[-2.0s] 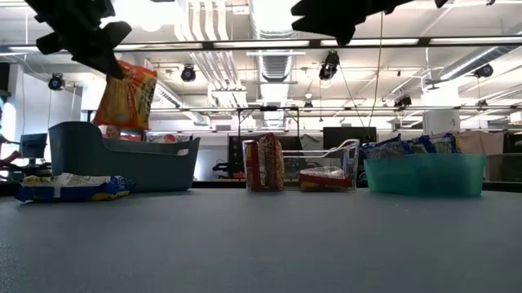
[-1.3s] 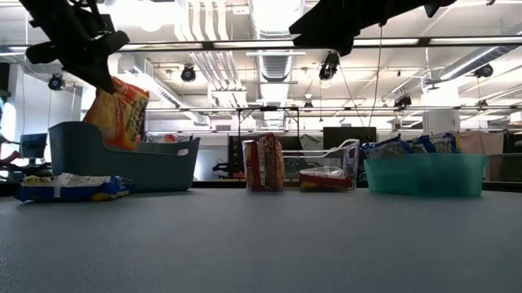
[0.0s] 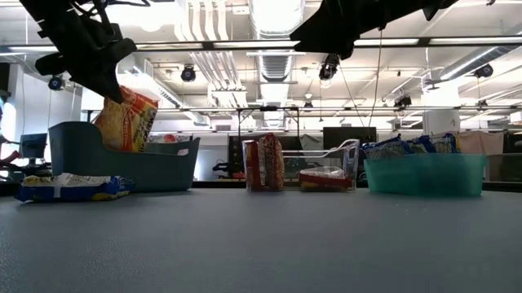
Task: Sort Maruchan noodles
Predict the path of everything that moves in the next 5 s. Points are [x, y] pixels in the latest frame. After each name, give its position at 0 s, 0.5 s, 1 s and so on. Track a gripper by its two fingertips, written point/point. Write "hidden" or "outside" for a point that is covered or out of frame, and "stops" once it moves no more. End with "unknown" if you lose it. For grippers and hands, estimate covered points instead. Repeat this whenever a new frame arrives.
orange noodle packet: [126, 121] [126, 121] [124, 121] [119, 129] [106, 137] [92, 140] hidden hidden hidden hidden hidden
blue noodle packet: [74, 188] [74, 188] [74, 188] [74, 188] [74, 188] [74, 188] [74, 188] [74, 188] [74, 188] [74, 188] [98, 188]
robot's left gripper: [118, 102]/[119, 102] [117, 103]/[119, 103] [117, 103]/[118, 103] [112, 104]/[117, 104] [97, 102]/[105, 103] [96, 90]/[105, 91] [100, 100]/[108, 103] [124, 86]/[124, 82] [85, 96]/[79, 93] [18, 160]/[18, 161] [91, 184]/[91, 184]
robot's right gripper: [290, 39]/[293, 48] [290, 39]/[293, 48] [290, 39]/[293, 48] [291, 41]/[294, 50] [291, 41]/[294, 50] [291, 41]/[294, 50] [291, 42]/[294, 51] [303, 66]/[307, 82] [275, 31]/[280, 54] [213, 75]/[224, 89] [211, 78]/[221, 91]

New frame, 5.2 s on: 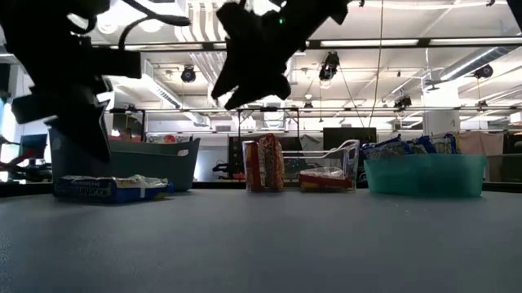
blue noodle packet: [113, 189] [113, 189] [112, 189] [116, 190] [143, 190] [169, 190] [190, 190] [190, 190] [192, 190] [191, 176] [189, 169]
robot's left gripper: [107, 161]/[107, 161] [115, 77]/[115, 77] [130, 17]/[130, 17] [129, 29]/[129, 29] [129, 31]/[129, 31] [131, 44]/[132, 42] [148, 87]/[147, 78] [122, 165]/[122, 165] [144, 202]/[144, 202] [151, 207]/[151, 207] [155, 201]/[155, 201]
robot's right gripper: [214, 95]/[225, 105] [197, 121]/[208, 130] [144, 150]/[157, 156] [130, 175]/[144, 180] [140, 178]/[140, 178] [197, 152]/[197, 152] [274, 134]/[274, 134] [260, 140]/[264, 144] [213, 169]/[232, 183] [184, 163]/[203, 189] [184, 152]/[192, 166]

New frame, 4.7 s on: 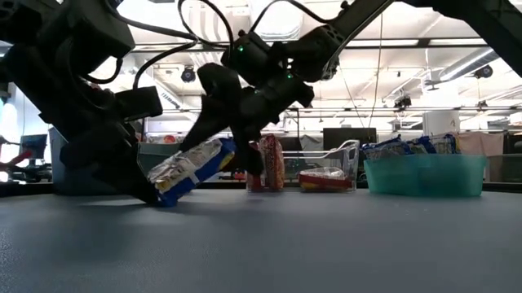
blue noodle packet: [191, 170] [193, 166] [251, 125] [331, 115] [410, 105] [415, 115] [413, 112] [412, 112] [410, 111] [411, 109] [415, 107]
robot's left gripper: [153, 203]/[153, 203] [158, 198]/[158, 198] [173, 135]/[173, 135] [176, 93]/[176, 93] [177, 98]/[177, 98] [177, 98]/[177, 98] [177, 98]/[177, 98] [175, 104]/[175, 104] stops
robot's right gripper: [181, 147]/[195, 172] [187, 151]/[192, 159] [244, 119]/[248, 124] [356, 93]/[360, 94] [403, 104]/[408, 104] [411, 115]/[417, 115] [401, 103]/[406, 103] [414, 116]/[420, 116] [399, 108]/[404, 108] [405, 113]/[411, 113] [414, 103]/[419, 104]

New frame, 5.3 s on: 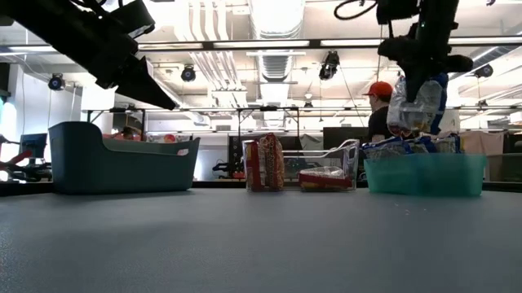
blue noodle packet: [417, 106] [418, 114] [420, 123] [421, 132] [420, 134] [420, 136] [419, 138] [421, 139] stops
robot's right gripper: [411, 101]/[416, 102] [421, 127]/[427, 128] [407, 126]/[418, 126] [406, 100]/[408, 100] [411, 126]/[411, 126] [401, 109]/[401, 109] [413, 140]/[413, 140] [399, 109]/[399, 109] [427, 140]/[427, 140] [409, 126]/[409, 126] [407, 129]/[408, 129]

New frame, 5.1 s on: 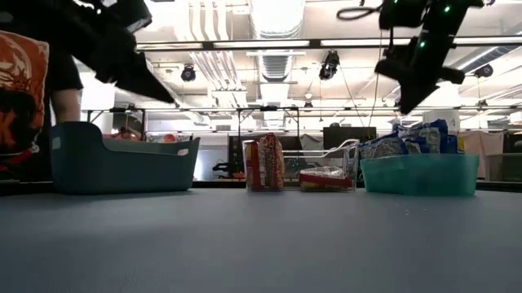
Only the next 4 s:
robot's left gripper: [173, 103]/[173, 103] [153, 49]/[153, 49] [128, 48]/[128, 48] [116, 51]/[116, 50] [119, 61]/[119, 61] [119, 65]/[119, 65] [119, 69]/[119, 69] [120, 72]/[120, 72] [120, 73]/[120, 73]
robot's right gripper: [403, 118]/[403, 118] [373, 90]/[373, 90] [367, 79]/[367, 79] [385, 84]/[385, 84] [395, 79]/[395, 79] [399, 73]/[399, 73] [400, 94]/[400, 94] stops

